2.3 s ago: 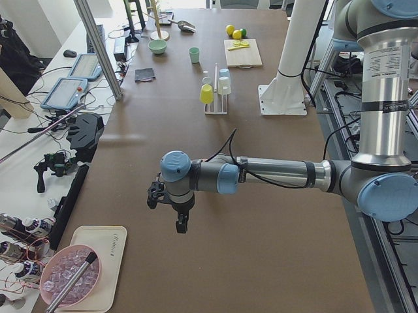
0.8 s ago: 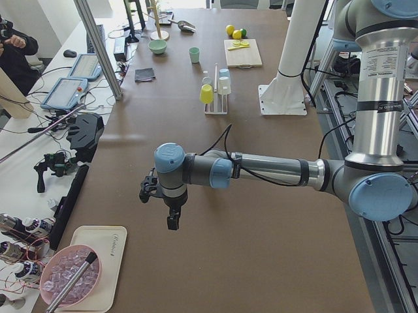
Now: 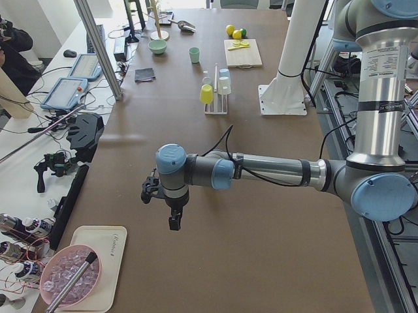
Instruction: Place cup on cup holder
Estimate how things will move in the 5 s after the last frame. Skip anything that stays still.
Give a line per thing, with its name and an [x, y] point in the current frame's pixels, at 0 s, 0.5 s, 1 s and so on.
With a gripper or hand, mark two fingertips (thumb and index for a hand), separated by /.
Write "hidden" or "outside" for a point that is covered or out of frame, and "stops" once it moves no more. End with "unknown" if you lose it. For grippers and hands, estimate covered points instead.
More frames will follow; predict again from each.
human hand: [2, 52]/[1, 64] [2, 43]/[1, 50] [2, 37]/[0, 40] outside outside outside outside [3, 63]/[5, 70] [4, 63]/[6, 71] stops
robot's left gripper: [178, 227]/[183, 205] [176, 227]/[182, 205] [164, 215]/[171, 195] [150, 193]/[158, 175] [156, 177]/[162, 161] [175, 164]/[181, 150] [179, 167]/[187, 153] [181, 171]/[189, 158] [187, 175]/[194, 161] [192, 177]/[199, 163] [196, 179]/[202, 165]
robot's right gripper: [212, 2]/outside [209, 4]/outside [203, 10]/[200, 5] [197, 22]/[193, 15] [196, 35]/[190, 28] [188, 45]/[181, 38] [185, 55]/[176, 48] [189, 60]/[179, 55] [195, 60]/[184, 57] [199, 60]/[188, 57] [202, 58]/[191, 56]

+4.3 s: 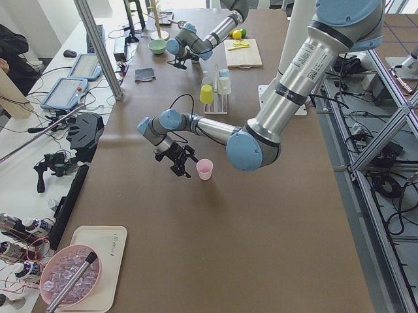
pink cup: [204, 169] [204, 169] [204, 169] [204, 169] [204, 169] [205, 167] [206, 166] [196, 159] [187, 153] [177, 147] [167, 135]
green cup: [194, 55] [194, 55] [194, 55] [195, 52] [197, 44] [199, 34] [201, 24] [203, 27] [204, 29] [204, 31] [200, 31]
human hand: [5, 63]/[8, 72] [6, 62]/[8, 72] [6, 61]/[9, 72] [6, 60]/[9, 71] [6, 57]/[7, 69] [4, 51]/[4, 59] [2, 45]/[0, 49] [2, 46]/[0, 51] stops
robot's left gripper: [190, 177]/[198, 163] [195, 178]/[201, 164] [198, 181]/[204, 166] [200, 182]/[206, 168] [201, 181]/[207, 167] [203, 181]/[208, 167] [206, 176]/[210, 167] [204, 170]/[208, 160] [188, 165]/[194, 155] [172, 158]/[179, 149] [153, 145]/[164, 138]
robot's right gripper: [197, 60]/[187, 57] [201, 59]/[190, 56] [204, 56]/[193, 54] [205, 55]/[194, 53] [203, 45]/[195, 44] [202, 35]/[194, 34] [203, 27]/[195, 25] [203, 25]/[195, 24] [206, 30]/[199, 30] [207, 31]/[199, 32] [200, 31]/[192, 33]

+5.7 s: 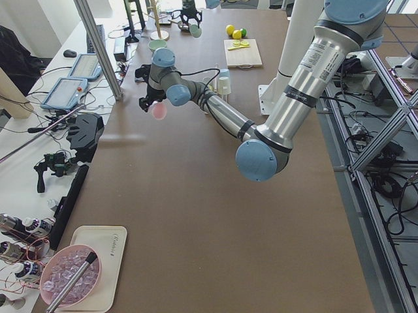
pink cup: [159, 111] [172, 100] [185, 87] [197, 63] [210, 57] [219, 64] [223, 73] [223, 74] [223, 75] [223, 77] [223, 79]
green cup: [195, 31] [191, 28] [188, 26] [187, 26] [189, 36] [194, 50] [201, 61] [208, 68] stops
robot's left gripper: [146, 111]/[157, 106] [159, 95]/[170, 90] [178, 82]/[190, 77] [191, 61]/[202, 55] [204, 56]/[215, 50] [215, 67]/[225, 61] [217, 74]/[227, 69] [217, 74]/[226, 69] [216, 76]/[226, 70] [216, 77]/[226, 72] [216, 79]/[225, 74]
robot's right gripper: [198, 28]/[190, 30] [195, 23]/[186, 23] [192, 22]/[182, 21] [190, 20]/[181, 18] [192, 32]/[183, 30] [198, 50]/[190, 48] [205, 58]/[196, 55] [212, 65]/[203, 63] stops

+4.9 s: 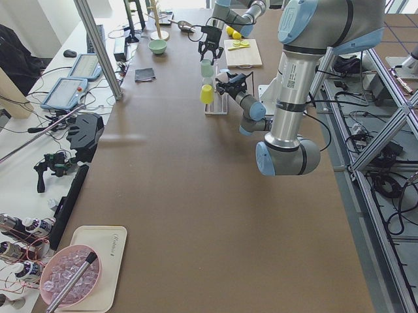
pink cup: [223, 78] [222, 81] [224, 93] hidden hidden hidden hidden [225, 95] stops
robot's left gripper: [216, 79]/[226, 74] [216, 82]/[225, 77] [215, 86]/[228, 79] [211, 80]/[225, 74] [185, 78]/[200, 72] [150, 103]/[165, 93] [148, 137]/[161, 124] [165, 186]/[173, 169] [170, 210]/[176, 191] [171, 226]/[175, 204] [185, 243]/[184, 218]
robot's right gripper: [211, 66]/[202, 63] [213, 65]/[200, 61] [213, 65]/[200, 61] [213, 61]/[199, 57] [210, 53]/[198, 49] [197, 43]/[187, 36] [194, 30]/[188, 22] [201, 14]/[199, 7] [207, 9]/[210, 4] [206, 8]/[208, 3] [204, 10]/[205, 5]

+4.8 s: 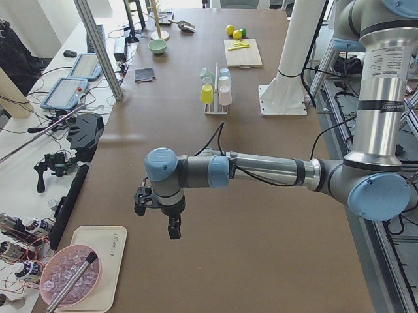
robot's left gripper: [178, 235]/[179, 211] [185, 246]/[185, 221] [178, 250]/[180, 225] [174, 242]/[177, 217] [175, 237]/[178, 213] stops

